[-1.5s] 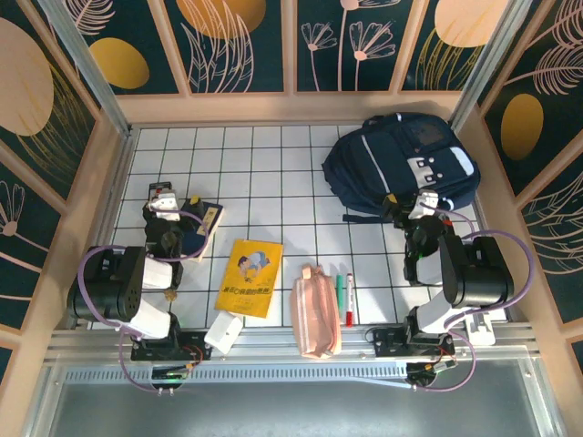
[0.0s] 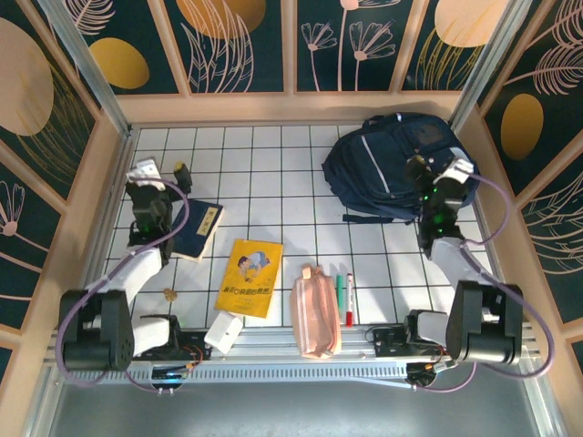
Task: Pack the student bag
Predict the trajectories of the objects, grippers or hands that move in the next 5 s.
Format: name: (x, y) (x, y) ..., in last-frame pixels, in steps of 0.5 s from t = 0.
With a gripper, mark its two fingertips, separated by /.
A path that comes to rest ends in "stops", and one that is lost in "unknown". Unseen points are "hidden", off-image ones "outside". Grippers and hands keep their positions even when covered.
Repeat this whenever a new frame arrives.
navy blue backpack: (402, 167) (402, 167) (402, 167) (394, 169) (356, 180) (324, 180) (320, 180) (301, 177) stops
robot's left gripper: (143, 175)/(176, 166) (181, 189)/(209, 184) (190, 201)/(216, 196) (192, 201)/(217, 196) (204, 193)/(227, 186) (241, 179)/(263, 173) (255, 188)/(279, 183) (250, 204)/(273, 200) (284, 168)/(297, 190) (289, 183)/(290, 207) (284, 186)/(283, 210)
robot's right gripper: (419, 161)/(447, 176) (330, 200)/(359, 203) (363, 160)/(386, 164) (359, 171)/(359, 171) (313, 188)/(313, 188) (352, 157)/(382, 159) (374, 190)/(386, 204) (352, 148)/(363, 154) (362, 176)/(375, 171) (365, 178)/(377, 170) (362, 191)/(371, 180)

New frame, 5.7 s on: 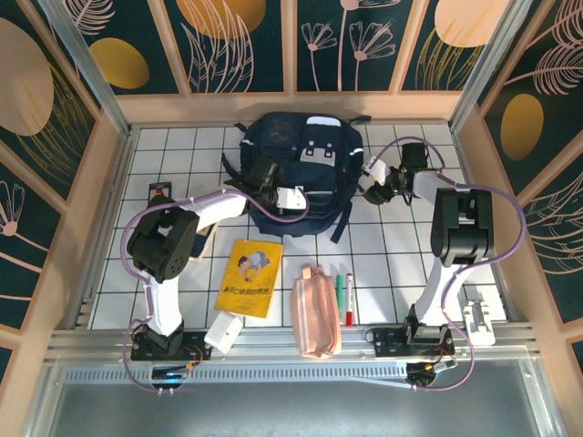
robot's left gripper: (285, 199)/(285, 199) (287, 179)/(287, 179) (285, 173)/(285, 173) (284, 165)/(284, 165) (282, 157)/(282, 157) (281, 155)/(281, 156) (282, 151)/(282, 151) (279, 149)/(279, 149) (274, 140)/(274, 140) (237, 144)/(253, 141) (237, 212)/(249, 201)
robot's right gripper: (364, 194)/(373, 180) (361, 194)/(368, 180) (357, 189)/(363, 175) (357, 183)/(364, 169) (355, 186)/(363, 175) (356, 180)/(356, 180) (361, 182)/(361, 182) (352, 189)/(352, 189) (343, 187)/(343, 187) (348, 174)/(348, 174) (342, 182)/(342, 182)

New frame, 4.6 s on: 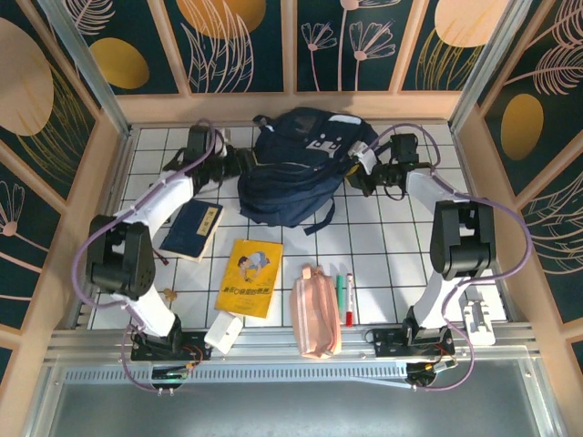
robot's left gripper: (238, 166)/(252, 160) (237, 213)/(249, 202) (246, 216)/(250, 211) (247, 220)/(254, 210) (251, 206)/(251, 206) (257, 173)/(257, 173) (255, 163)/(255, 162) (256, 156)/(256, 155) (252, 153)/(252, 153) (267, 160)/(268, 156) (264, 189)/(273, 186)
robot's right gripper: (345, 177)/(345, 177) (342, 181)/(342, 181) (343, 181)/(343, 181) (343, 182)/(343, 182) (340, 186)/(340, 186) (347, 191)/(347, 191) (345, 198)/(345, 198) (329, 197)/(329, 197) (308, 203)/(308, 203) (346, 183)/(346, 183) (343, 191)/(343, 191)

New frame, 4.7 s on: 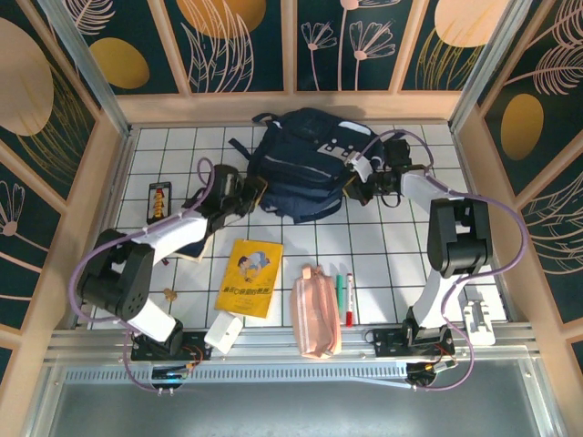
robot's left gripper: (260, 194)/(264, 185) (296, 158)/(303, 166) (303, 188)/(303, 203) (305, 192)/(305, 200) (309, 190)/(309, 190) (320, 170)/(320, 170) (320, 171)/(320, 171) (321, 179)/(321, 179) (317, 184)/(317, 184) (310, 188)/(311, 190) (295, 165)/(309, 180)
robot's right gripper: (343, 189)/(343, 189) (342, 191)/(343, 191) (341, 194)/(341, 194) (342, 194)/(342, 194) (343, 197)/(343, 197) (331, 194)/(331, 194) (325, 201)/(328, 194) (352, 194)/(356, 180) (337, 192)/(337, 178) (332, 191)/(332, 191) (320, 178)/(320, 178)

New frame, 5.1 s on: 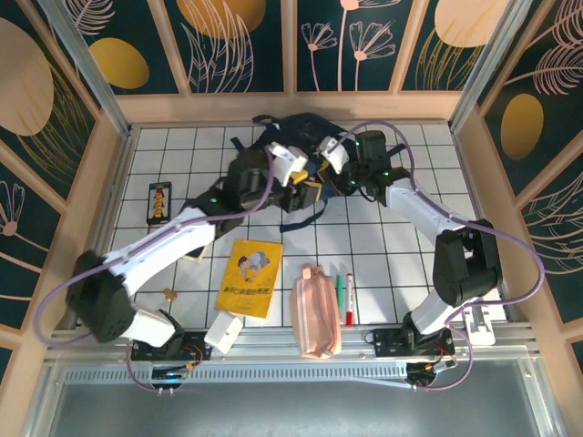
navy blue backpack: (307, 158) (305, 157) (303, 156) (303, 157) (322, 161) (308, 156) (308, 157) (314, 160) (324, 164) (321, 179) (322, 186)
robot's left gripper: (305, 174)/(318, 186) (297, 187)/(312, 192) (289, 178)/(298, 179) (292, 186)/(292, 186) (289, 183)/(294, 186) (298, 199)/(309, 203) (292, 184)/(305, 186) (295, 183)/(295, 183) (279, 183)/(279, 183) (250, 170)/(250, 170) (250, 164)/(251, 164)
robot's right gripper: (320, 171)/(320, 171) (312, 166)/(312, 166) (307, 173)/(307, 173) (310, 174)/(310, 174) (322, 181)/(322, 181) (314, 173)/(314, 173) (313, 175)/(313, 175) (312, 176)/(312, 176) (322, 185)/(322, 185) (343, 181)/(343, 181) (329, 205)/(333, 192)

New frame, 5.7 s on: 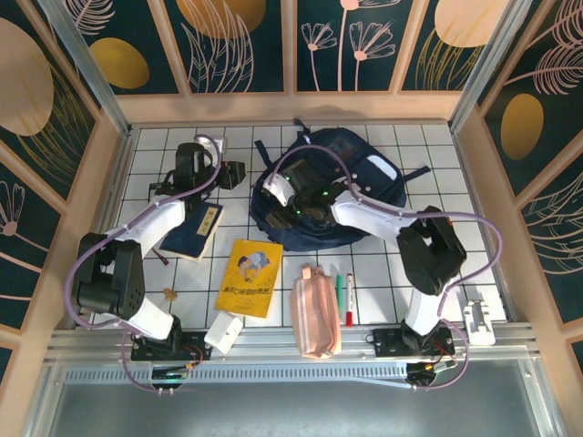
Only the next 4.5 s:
navy blue backpack: (327, 190) (327, 190) (337, 189) (340, 193) (341, 196) (343, 197) (341, 202) (340, 207) stops
robot's left gripper: (228, 164)/(242, 166) (224, 165)/(238, 167) (245, 174)/(256, 187) (271, 178)/(276, 192) (276, 188)/(278, 204) (282, 194)/(282, 197) (279, 182)/(279, 182) (285, 170)/(285, 171) (290, 149)/(291, 152) (275, 147)/(280, 172)
robot's right gripper: (271, 218)/(281, 205) (282, 212)/(282, 212) (311, 175)/(311, 175) (316, 185)/(316, 185) (318, 191)/(318, 191) (319, 195)/(319, 195) (319, 199)/(319, 199) (315, 209)/(315, 209) (321, 193)/(321, 193) (331, 182)/(331, 182)

